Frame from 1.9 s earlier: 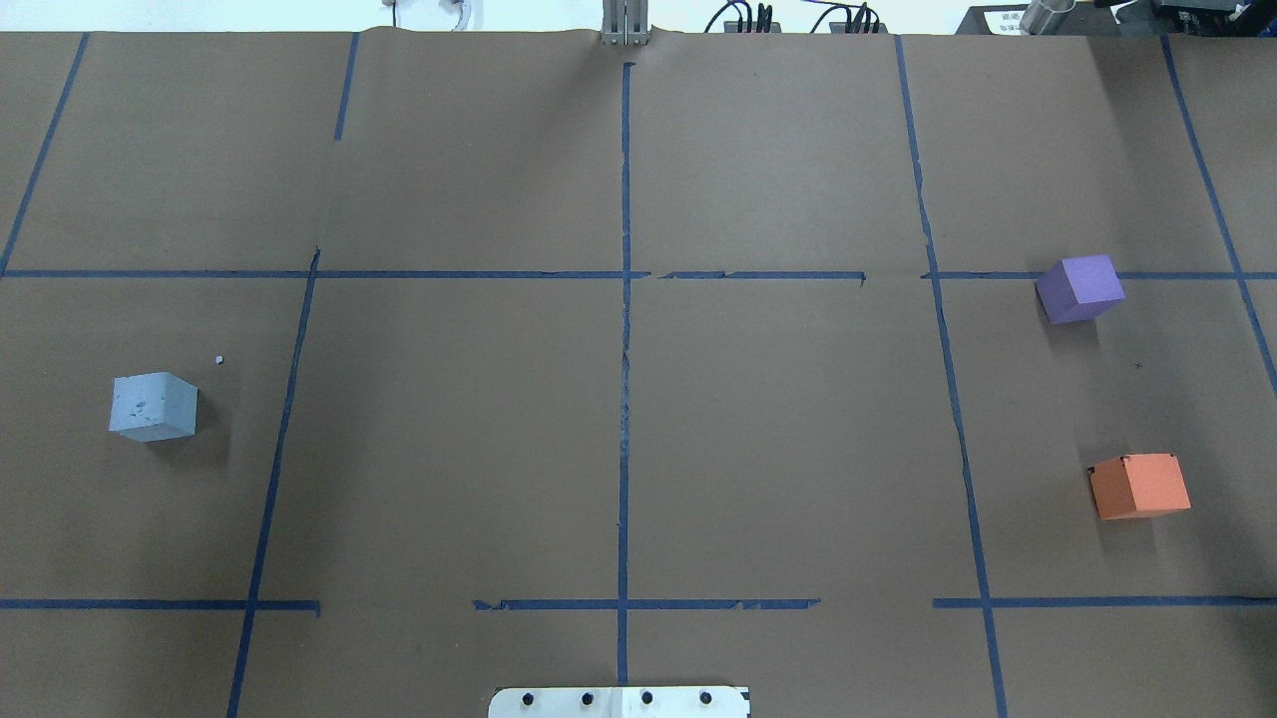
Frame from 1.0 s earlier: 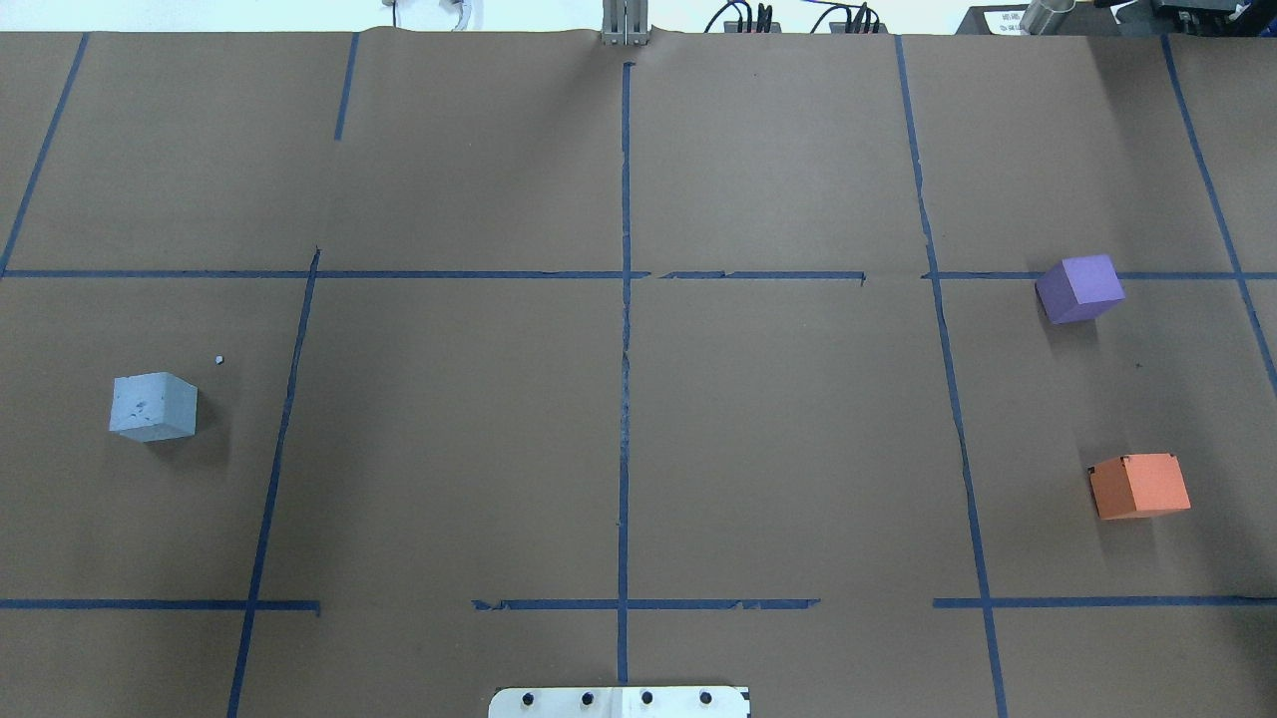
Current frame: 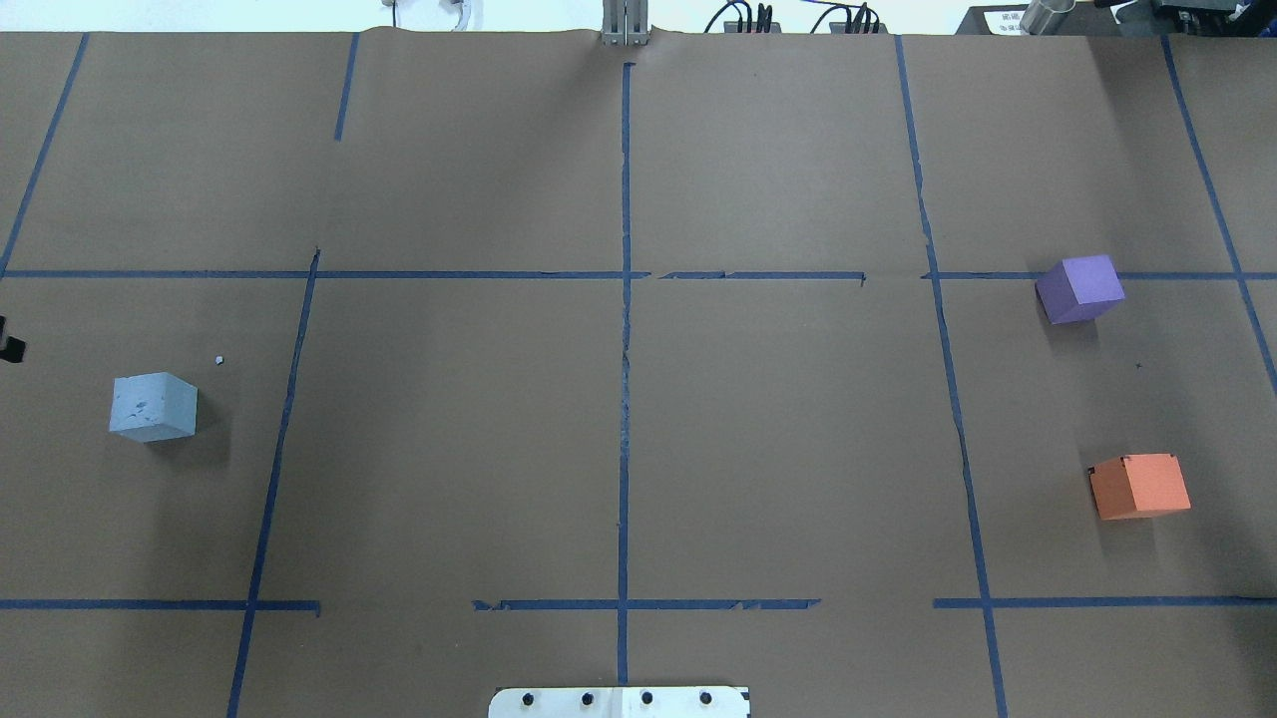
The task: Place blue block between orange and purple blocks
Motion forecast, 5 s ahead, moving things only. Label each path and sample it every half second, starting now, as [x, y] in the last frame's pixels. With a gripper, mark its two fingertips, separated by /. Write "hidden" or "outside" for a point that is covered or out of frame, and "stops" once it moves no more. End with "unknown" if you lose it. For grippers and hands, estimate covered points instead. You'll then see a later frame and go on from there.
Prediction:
light blue block: [154, 407] [154, 407] [154, 407] [156, 408] [211, 395] [426, 361] [589, 366] [626, 373] stops
robot's left gripper: outside/[15, 357] [78, 367]/[158, 353] [114, 393]/[192, 381] [117, 409]/[193, 398] [171, 396]/[218, 389] [412, 362]/[459, 361] [583, 367]/[629, 367] [604, 374]/[648, 375] [570, 329]/[646, 329] [394, 275]/[477, 268] [338, 282]/[423, 273]
robot's right gripper: outside outside outside outside outside [1274, 348]/outside [1118, 338]/[1188, 342] [941, 339]/[1014, 352] [773, 359]/[846, 379] [653, 341]/[725, 363] [595, 339]/[667, 359]

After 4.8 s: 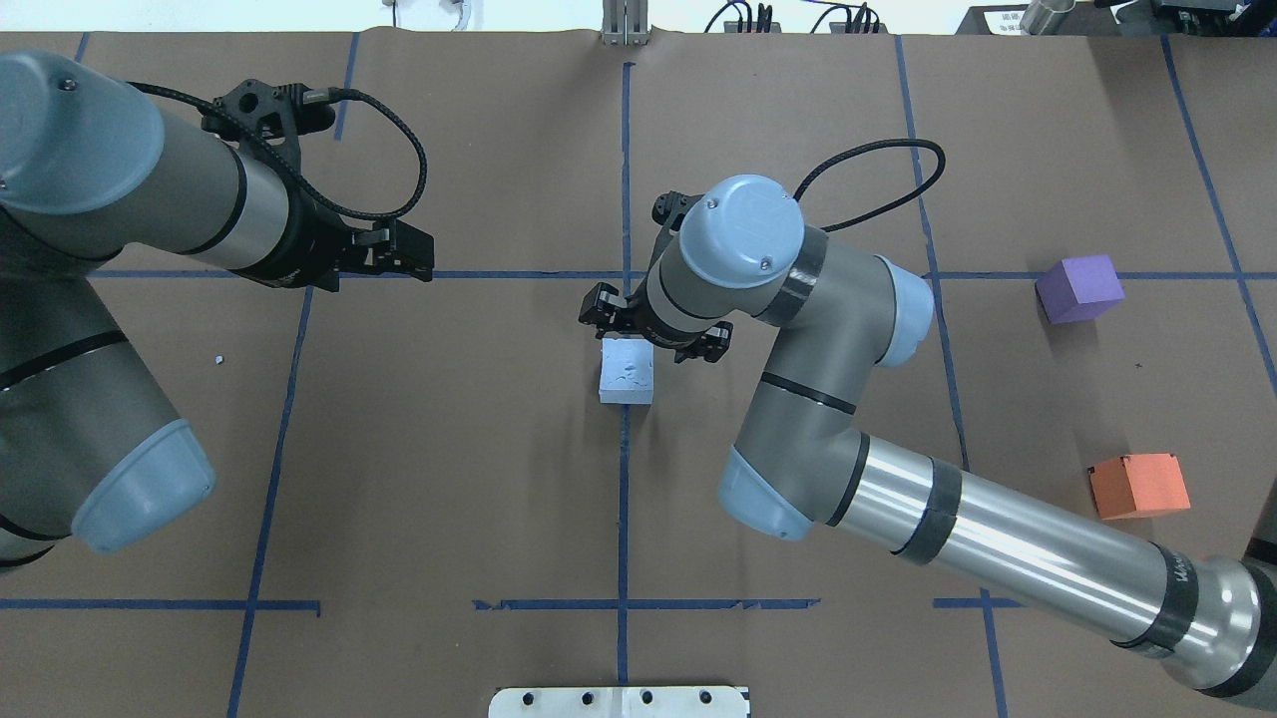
light blue block: [626, 373] [626, 373] [626, 373] [684, 343] [925, 343] [1054, 370] [1117, 389] stops
robot's left gripper: [343, 281]/[427, 272] [335, 283]/[420, 273] [328, 286]/[413, 276] [323, 289]/[409, 279] [315, 293]/[400, 283] [313, 295]/[398, 284] [315, 296]/[400, 284] [316, 297]/[402, 284] [315, 296]/[400, 282] [277, 313]/[363, 304] [125, 325]/[213, 342]
robot's right gripper: [604, 332]/[676, 354] [591, 361]/[660, 375] [602, 373]/[657, 376] [665, 347]/[711, 348] [888, 349]/[937, 348] [1068, 375]/[1118, 373] [1101, 398]/[1150, 398] [1089, 392]/[1151, 393] [1108, 377]/[1189, 378] [1255, 329]/outside outside

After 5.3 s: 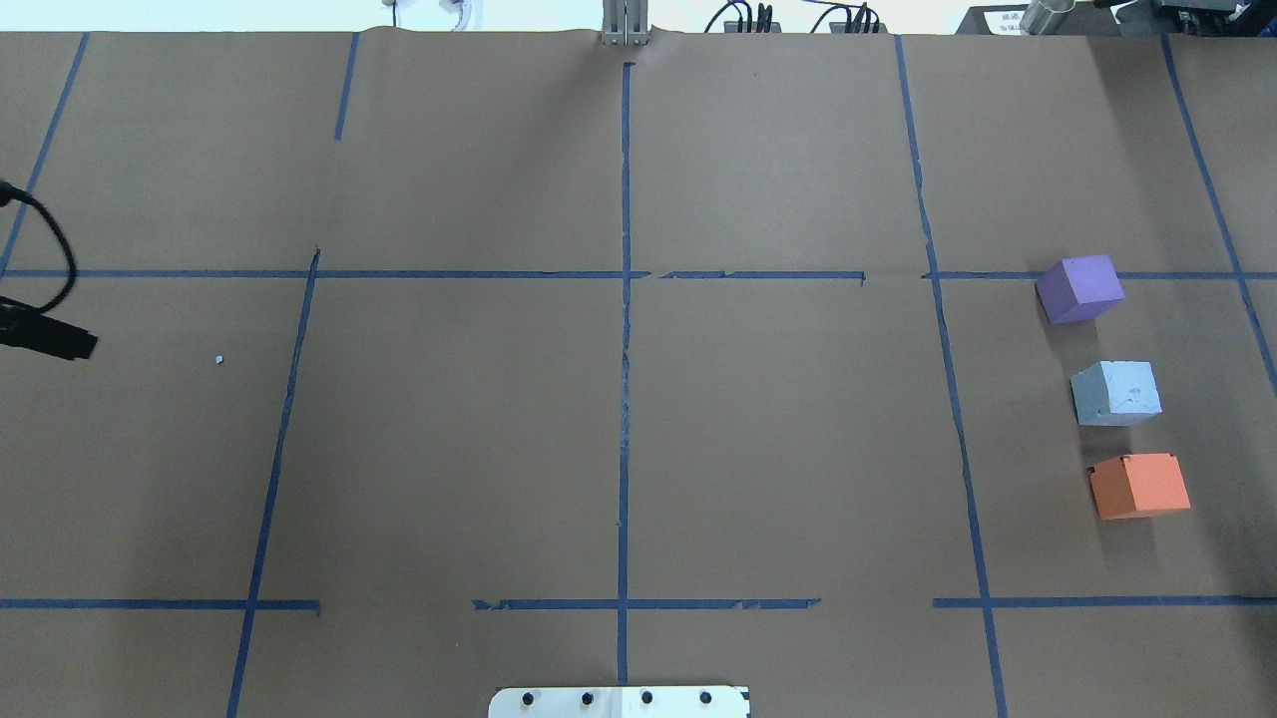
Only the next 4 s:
robot's left gripper: [3, 317]/[90, 347] outside outside outside outside outside outside outside outside

